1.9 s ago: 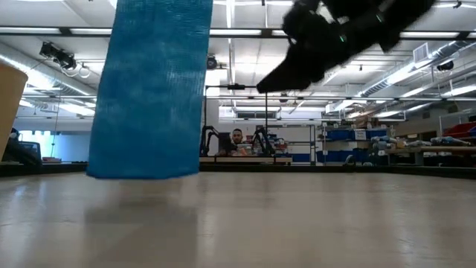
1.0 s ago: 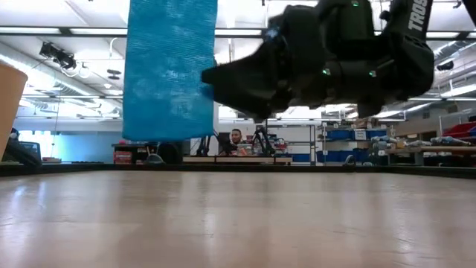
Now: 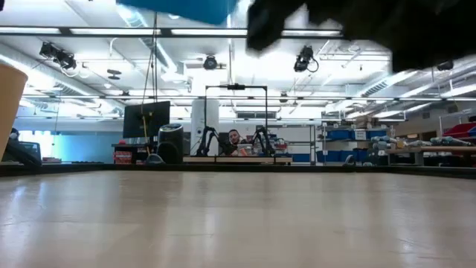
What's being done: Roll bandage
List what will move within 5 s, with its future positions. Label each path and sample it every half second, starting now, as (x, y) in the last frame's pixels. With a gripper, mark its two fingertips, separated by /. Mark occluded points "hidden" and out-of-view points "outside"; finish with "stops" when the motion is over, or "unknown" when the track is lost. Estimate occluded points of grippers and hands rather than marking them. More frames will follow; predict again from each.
blue bandage: (186, 4) (172, 12) (164, 18) (164, 16) hidden hidden hidden (165, 25) (135, 69) (156, 67) (169, 49)
robot's left gripper: outside outside (143, 13)/(142, 13) outside outside outside outside outside outside outside outside
robot's right gripper: outside outside outside outside outside outside (198, 2)/(208, 11) outside/(210, 8) (242, 41)/(248, 43) (255, 116)/(258, 117) outside/(253, 18)

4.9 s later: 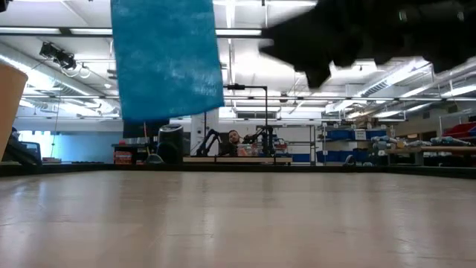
blue bandage: (167, 51) (178, 42) (189, 33) (197, 25) (194, 19) (184, 14) (174, 9) (202, 10) (215, 13) (204, 17) (193, 21)
robot's left gripper: outside outside outside outside outside outside (147, 0)/(148, 0) (172, 12)/(172, 13) outside outside outside
robot's right gripper: (263, 29)/(259, 46) (229, 11)/(229, 30) (226, 6)/(224, 26) (214, 30)/(214, 49) (186, 41)/(186, 44) outside outside outside outside outside outside

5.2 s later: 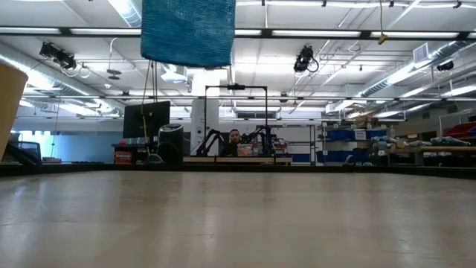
blue bandage: (188, 22) hidden (195, 6) hidden hidden hidden (223, 2) hidden hidden hidden hidden

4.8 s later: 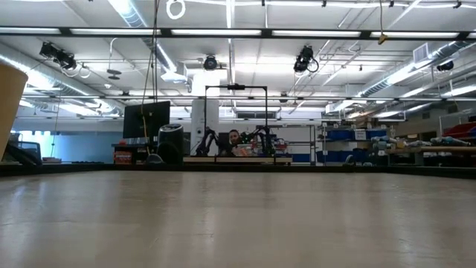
robot's right gripper: outside outside outside outside outside outside outside outside outside outside (228, 5)/(229, 11)

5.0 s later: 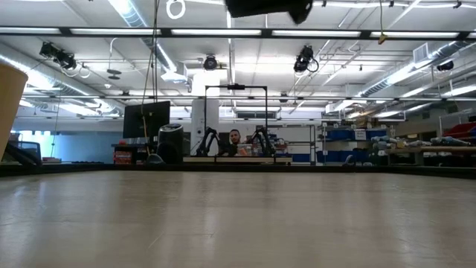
blue bandage: hidden (257, 86) (244, 122) (233, 152) (224, 156) (216, 160) (208, 164) (199, 166) stops
robot's left gripper: outside (236, 67)/(237, 65) (233, 127)/(234, 126) (217, 145)/(218, 145) (204, 151)/(205, 153) (176, 165)/(176, 166) (169, 167)/(167, 174) (151, 175)/(151, 176) (187, 114)/(187, 113) (190, 104)/(189, 103) (203, 98)/(203, 98)
robot's right gripper: (228, 5)/(229, 11) (312, 6)/(312, 9) (311, 24)/(312, 26) (311, 44)/(312, 46) (315, 62)/(316, 63) (323, 67)/(322, 68) (341, 76)/(338, 77) (413, 92)/(407, 94) outside outside outside

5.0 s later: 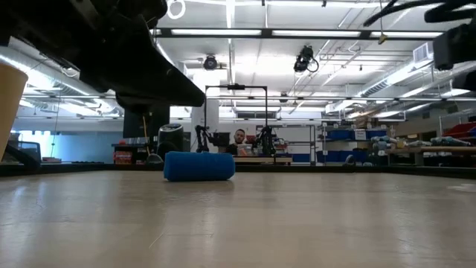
clear plastic zip bag: (467, 188) (467, 188) (428, 160) (363, 113) (321, 84) (313, 81) (312, 80) (322, 82) (311, 87) (304, 87) (308, 83)
robot's left gripper: (203, 98)/(203, 98) (196, 95)/(195, 91) (197, 92)/(197, 89) (240, 46)/(240, 40) outside (284, 2)/outside outside (290, 2)/outside (289, 13)/(289, 12) outside outside
robot's right gripper: outside outside outside (376, 59)/(376, 60) (331, 11)/(331, 11) (319, 11)/(319, 11) (320, 11)/(320, 11) (319, 13)/(319, 13) outside/(340, 2) outside outside

